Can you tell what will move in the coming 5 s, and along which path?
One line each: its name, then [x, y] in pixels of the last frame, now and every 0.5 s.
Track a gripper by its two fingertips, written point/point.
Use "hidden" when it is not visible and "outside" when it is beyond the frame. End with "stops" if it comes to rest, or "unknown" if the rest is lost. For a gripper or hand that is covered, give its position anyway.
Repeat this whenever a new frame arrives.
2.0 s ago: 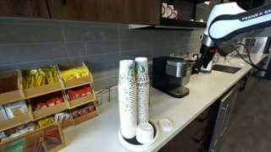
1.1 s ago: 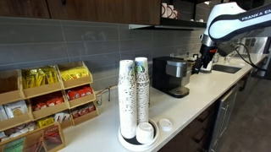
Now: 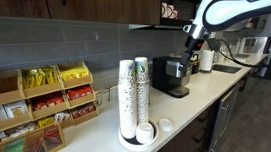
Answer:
gripper: [185, 65]/[180, 70] [177, 61]/[175, 67] [176, 62]/[174, 67] [164, 65]/[162, 69] [157, 65]/[155, 70] [153, 64]/[151, 69] [151, 63]/[149, 67] [149, 63]/[147, 67] [148, 64]/[145, 67] [146, 65]/[143, 67] [144, 66]/[142, 67]

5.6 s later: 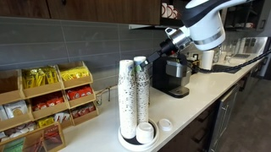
patterned paper cup: [141, 69] [141, 68] [142, 66] [141, 70] [141, 67] [143, 56] [149, 45] [159, 44] [171, 62] [175, 70] [180, 75]
gripper: [144, 65]/[142, 67] [144, 64]/[142, 65] [145, 61]/[143, 62] [145, 61]/[143, 62] [145, 58]/[143, 59] [148, 46]/[146, 47] [153, 33]/[152, 34] [162, 31]/[161, 35] [170, 53]/[170, 59] [172, 62]/[172, 67] [176, 63]/[177, 69]

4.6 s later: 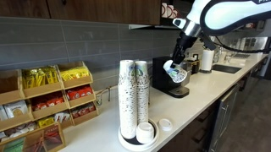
patterned paper cup: [175, 72] [182, 77] [183, 89] [180, 99] [177, 106] [177, 109] [177, 113] stops
gripper: [172, 62]/[172, 67] [178, 66]/[179, 72] [177, 83]/[180, 89] [172, 93]/[175, 99] [171, 100]/[174, 106] [171, 100]/[175, 107] [171, 100]/[176, 108] [174, 104]/[178, 112] [175, 101]/[179, 109] [181, 101]/[184, 107] [185, 104]/[185, 108]

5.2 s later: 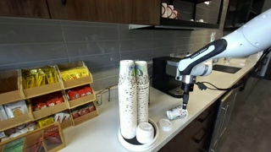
patterned paper cup: [177, 113] [176, 112] [175, 109] [174, 101] [174, 97] [173, 99] [174, 102] [174, 105] stops
gripper: [185, 105]/[185, 110] [183, 110]/[182, 112] [179, 109]/[179, 109] [178, 101]/[178, 101] [178, 97]/[178, 97] [177, 100]/[177, 100] [177, 103]/[177, 103] [176, 102]/[178, 105] [176, 94]/[178, 102] [177, 92]/[179, 101] [174, 96]/[175, 104]

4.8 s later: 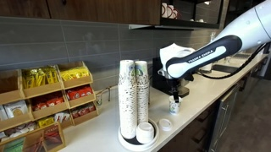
gripper: [176, 93]/[177, 102] [172, 99]/[173, 107] [172, 101]/[173, 108] [170, 103]/[170, 110] [169, 110]/[167, 118] [169, 115]/[167, 123] [169, 114]/[166, 122] [168, 117]/[165, 126] [167, 119]/[164, 128] stops

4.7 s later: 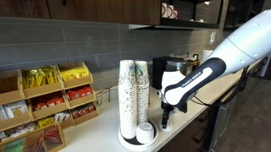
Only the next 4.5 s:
gripper: [167, 118]/[164, 128] [167, 119]/[165, 128] [167, 119]/[165, 128] [167, 119]/[165, 128] [167, 119]/[165, 127] [167, 119]/[165, 127] [167, 118]/[165, 125] [167, 115]/[165, 122] [167, 112]/[164, 120] [164, 112]/[161, 121]

